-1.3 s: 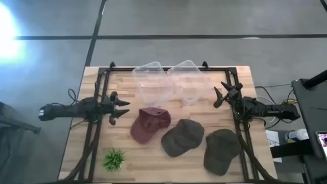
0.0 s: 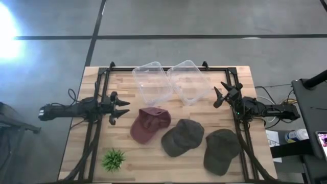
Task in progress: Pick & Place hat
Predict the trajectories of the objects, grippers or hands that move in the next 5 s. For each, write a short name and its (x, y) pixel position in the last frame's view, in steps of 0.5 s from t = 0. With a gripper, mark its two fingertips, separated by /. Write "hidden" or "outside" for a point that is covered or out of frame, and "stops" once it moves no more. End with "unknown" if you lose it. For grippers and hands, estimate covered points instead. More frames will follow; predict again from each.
maroon baseball cap: (150, 124) (150, 124) (150, 124) (150, 124) (150, 124) (150, 124) (150, 124) (150, 124) (150, 124) (150, 124) (152, 116)
robot's left gripper: (130, 105)/(130, 110) (130, 105)/(130, 110) (130, 105)/(130, 110) (130, 105)/(130, 110) (130, 105)/(130, 110) (128, 96)/(130, 102) (126, 101)/(122, 101) (128, 96)/(125, 95) (132, 119)/(135, 121) (137, 123)/(141, 125) (141, 128)/(141, 129)
robot's right gripper: (214, 87)/(220, 82) (214, 86)/(219, 84) (206, 106)/(204, 105) (204, 133)/(206, 130) (196, 152)/(200, 145) (189, 148)/(193, 141) (184, 144)/(188, 140) (180, 142)/(184, 138) stops

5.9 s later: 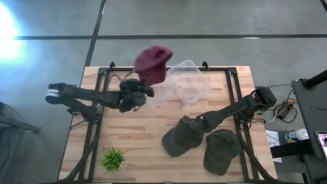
maroon baseball cap: (153, 65) (147, 74) (142, 82) stops
dark gray baseball cap: (183, 136) (183, 136) (183, 136) (183, 137) (182, 137) (179, 139) (179, 135) (177, 112) (177, 76) (185, 77) (188, 84)
clear plastic container: (153, 84) (148, 85) (143, 85) stops
robot's left gripper: (145, 79)/(145, 79) (134, 87)/(135, 87) (136, 87)/(139, 88) (158, 131)/(160, 134) (161, 153)/(163, 154) (166, 150)/(169, 151) (169, 146)/(169, 146) (166, 126)/(166, 126) (170, 84)/(170, 84) (185, 84)/(185, 84) (187, 84)/(190, 84)
robot's right gripper: (179, 138)/(184, 134) (179, 138)/(184, 134) (180, 140)/(184, 135) (188, 146)/(192, 141) (185, 146)/(191, 142) (179, 149)/(184, 145) (176, 151)/(180, 146) (189, 142)/(191, 135) (202, 121)/(207, 116) (206, 116)/(210, 112) (206, 116)/(211, 111)

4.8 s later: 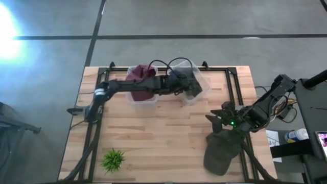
dark olive baseball cap: (222, 151) (222, 151) (222, 151) (214, 148) (202, 143) (189, 139) (189, 139) (188, 137) (188, 132) (179, 78) (185, 80)
robot's left gripper: (188, 84)/(189, 83) (187, 80)/(192, 82) (189, 126)/(192, 131) (178, 143)/(181, 146) (170, 156)/(173, 158) (169, 144)/(173, 145) (171, 140)/(175, 141) (177, 137)/(179, 138) (178, 130)/(178, 130) (166, 82)/(166, 82) (183, 78)/(183, 78)
robot's right gripper: (206, 116)/(210, 112) (211, 122)/(215, 117) (218, 152)/(222, 147) (205, 167)/(210, 163) (181, 142)/(186, 141) (177, 141)/(182, 140) (177, 140)/(182, 140) (177, 142)/(182, 140) (194, 141)/(195, 138) (204, 120)/(205, 117) (203, 119)/(205, 117)

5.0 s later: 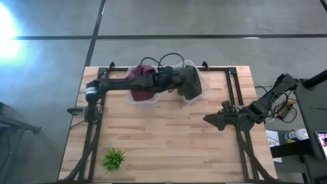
robot's left gripper: (183, 78)/(183, 78) (183, 76)/(185, 76) (182, 73)/(185, 73) (170, 79)/(173, 82) (177, 115)/(179, 120) (163, 112)/(162, 116) (135, 103)/(134, 107) (133, 98)/(133, 101) (132, 98)/(131, 101) (126, 95)/(127, 98) (129, 103)/(129, 107)
robot's right gripper: (203, 119)/(205, 117) (203, 118)/(205, 116) (203, 118)/(205, 116) (204, 119)/(205, 114) (209, 121)/(208, 115) (212, 120)/(208, 114) (209, 114)/(207, 108) (210, 106)/(209, 100) stops

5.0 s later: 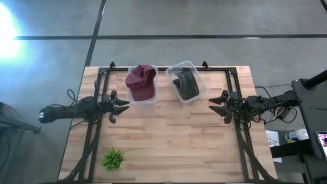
robot's right gripper: (209, 107)/(209, 100) (209, 107)/(209, 100) (209, 107)/(209, 100) (212, 107)/(211, 100) (218, 121)/(215, 112) (210, 121)/(208, 113) stops

